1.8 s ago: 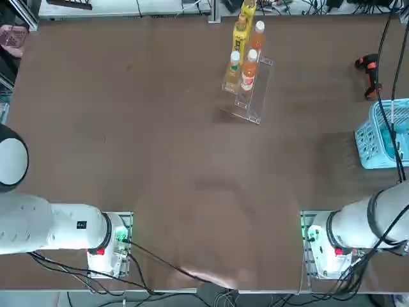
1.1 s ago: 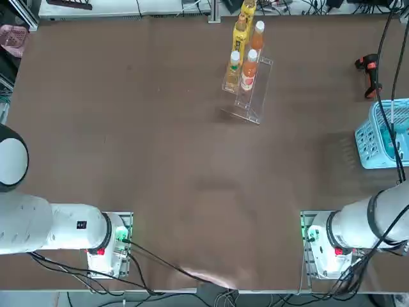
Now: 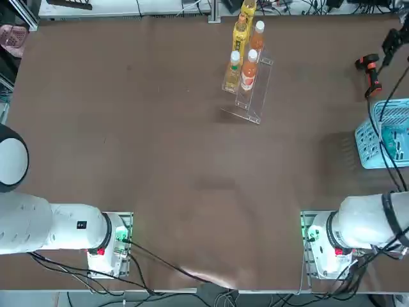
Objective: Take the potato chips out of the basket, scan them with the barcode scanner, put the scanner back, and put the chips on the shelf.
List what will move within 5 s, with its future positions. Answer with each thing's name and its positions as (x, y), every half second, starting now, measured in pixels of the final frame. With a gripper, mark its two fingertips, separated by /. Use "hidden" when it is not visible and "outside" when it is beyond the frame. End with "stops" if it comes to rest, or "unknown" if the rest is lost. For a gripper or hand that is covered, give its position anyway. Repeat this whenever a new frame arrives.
right gripper: (385, 65)/(408, 65) (387, 97)/(408, 98) (388, 123)/(408, 126) (384, 131)/(406, 134) (384, 136)/(406, 139) (385, 139)/(406, 141) (385, 141)/(406, 144) (385, 144)/(406, 147) (385, 147)/(405, 149) stops

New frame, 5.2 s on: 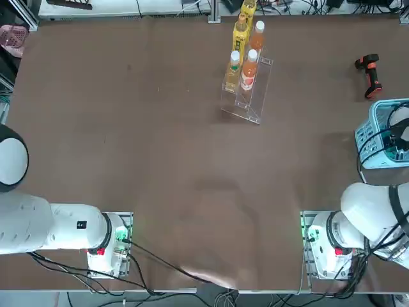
teal potato chip bag: (395, 143) (395, 143) (395, 143) (395, 143) (395, 143) (395, 143) (396, 143) (396, 138) (399, 130) (401, 128) (406, 113)
right gripper: (385, 149)/(403, 152) (387, 150)/(400, 152) (388, 150)/(399, 152) (389, 150)/(397, 152) (389, 149)/(397, 151) (388, 146)/(396, 148) (389, 146)/(396, 148) (389, 145)/(397, 146) (392, 138)/(399, 140) (394, 138)/(402, 139) (401, 123)/(408, 125)

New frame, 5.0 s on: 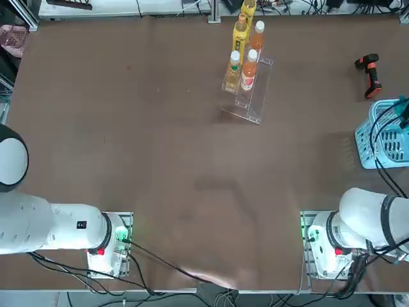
teal potato chip bag: (406, 113) (401, 81) (368, 73) (343, 79) (331, 84) (319, 88) (312, 92) stops
right gripper: (401, 123)/(408, 125) (396, 91)/(403, 93) (360, 82)/(369, 84) (337, 88)/(346, 88) (325, 92)/(334, 92) (315, 95)/(324, 95) (308, 98)/(318, 98) (307, 98)/(319, 98) (306, 97)/(323, 97) (325, 86)/(342, 85) (349, 78)/(365, 80)

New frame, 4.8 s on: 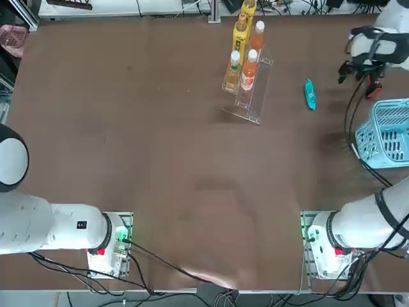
right gripper: (340, 82)/(358, 80) (358, 75)/(372, 80) (367, 72)/(377, 82) (367, 73)/(373, 86) (367, 75)/(370, 88) (367, 76)/(368, 91) (367, 77)/(368, 91) (367, 78)/(368, 91) (368, 79)/(369, 90) stops

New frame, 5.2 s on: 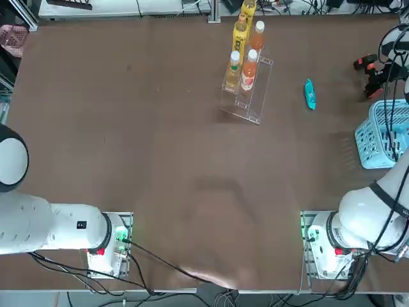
black and orange barcode scanner: (370, 75) (370, 75) (368, 71) (366, 60) (361, 50) (351, 53) (336, 67) (323, 81) (313, 89) (306, 94) (307, 97)
right gripper: (369, 80)/(369, 88) (369, 80)/(369, 88) (367, 76)/(368, 84) (365, 66)/(366, 75) (360, 56)/(362, 64) (348, 59)/(352, 65) (332, 75)/(339, 77) (318, 88)/(327, 89) (309, 96)/(318, 96) (303, 100)/(312, 100) (303, 103)/(313, 103)

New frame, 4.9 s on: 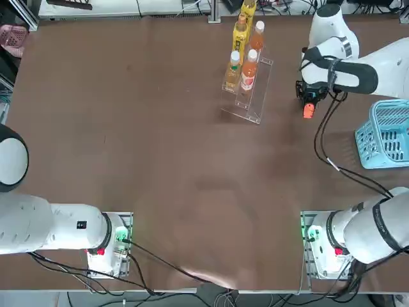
black and orange barcode scanner: (307, 96) (307, 100) (306, 101) (306, 101) (308, 97) (318, 80) (338, 59) (358, 51) (365, 57) (368, 68) (367, 72)
right gripper: (304, 102)/(313, 102) (303, 106)/(313, 106) (302, 107)/(313, 107) (302, 107)/(313, 107) (305, 103)/(315, 103) (314, 87)/(324, 87) (335, 67)/(344, 67) (356, 60)/(363, 61) (363, 66)/(369, 68) (367, 75)/(371, 79) (365, 80)/(369, 84)

